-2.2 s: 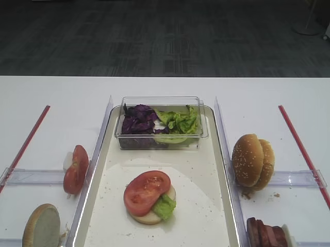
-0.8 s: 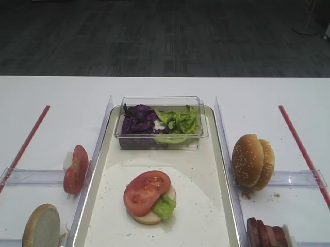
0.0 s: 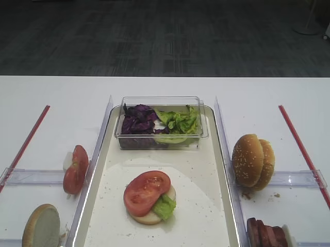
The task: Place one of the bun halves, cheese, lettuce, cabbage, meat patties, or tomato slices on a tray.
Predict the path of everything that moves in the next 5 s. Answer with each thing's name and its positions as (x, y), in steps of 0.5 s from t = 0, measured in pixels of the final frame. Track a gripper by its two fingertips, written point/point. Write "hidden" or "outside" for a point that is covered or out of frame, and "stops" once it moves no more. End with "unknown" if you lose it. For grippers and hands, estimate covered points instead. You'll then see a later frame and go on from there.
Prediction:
robot's right gripper: outside outside outside outside outside (325, 205)/outside (299, 223)/outside outside/(316, 241) outside outside outside

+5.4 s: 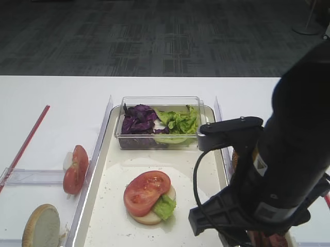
robot's right gripper: (227, 244)/(258, 233) (232, 239)/(262, 226) (229, 236)/(260, 226) (224, 233)/(255, 225) (226, 229)/(256, 221) (229, 222)/(259, 217) (226, 235)/(254, 229) (228, 238)/(255, 232) (237, 240)/(258, 234) (244, 237)/(258, 233) (249, 235)/(256, 233)

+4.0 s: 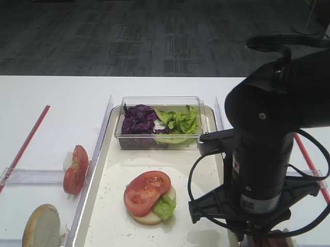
robot's right gripper: (238, 239)/(258, 234) (244, 237)/(258, 233) (249, 235)/(256, 233) (249, 235)/(257, 233) (250, 236)/(258, 233) (253, 234)/(261, 231) (254, 233)/(262, 230) (254, 232)/(261, 230) (251, 224)/(259, 222) (253, 221)/(261, 218) (253, 221)/(261, 218)

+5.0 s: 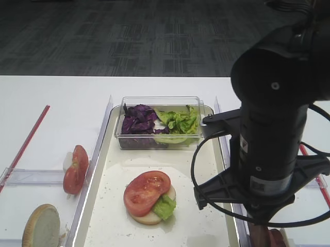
round meat slice: (259, 233) (252, 223) (246, 217) (241, 216) (219, 199) (204, 175) (192, 170) (180, 168) (163, 164) (150, 161) (143, 178)
robot's right gripper: (253, 221)/(261, 218) (244, 205)/(252, 203) (241, 203)/(248, 201) (238, 203)/(245, 201) (216, 188)/(223, 186) (203, 159)/(210, 158) (184, 149)/(191, 150) (181, 146)/(188, 147) (160, 151)/(166, 152) (155, 134)/(160, 136) (148, 148)/(153, 150)

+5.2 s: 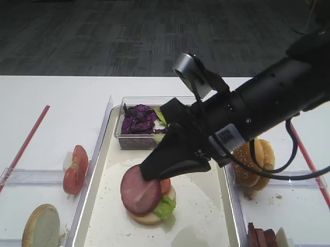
round meat slice: (141, 189) (138, 191) (143, 185) (143, 188) (144, 189) (145, 189) (146, 190) (147, 190) (148, 190) stops
robot's right gripper: (146, 168)/(151, 170) (144, 171)/(148, 173) (149, 168)/(153, 171) (150, 172)/(153, 175) (150, 175)/(153, 177) (152, 177)/(155, 180) (153, 178)/(156, 181) (154, 178)/(158, 181) stops

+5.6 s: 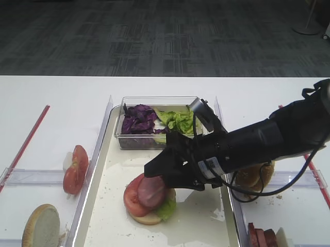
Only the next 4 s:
robot's right gripper: (149, 170)/(162, 180) (147, 169)/(164, 181) (148, 169)/(164, 181) (151, 171)/(168, 181) (153, 164)/(172, 172) (158, 156)/(178, 162) (168, 140)/(192, 142) (207, 135)/(236, 131) (251, 149)/(281, 138)

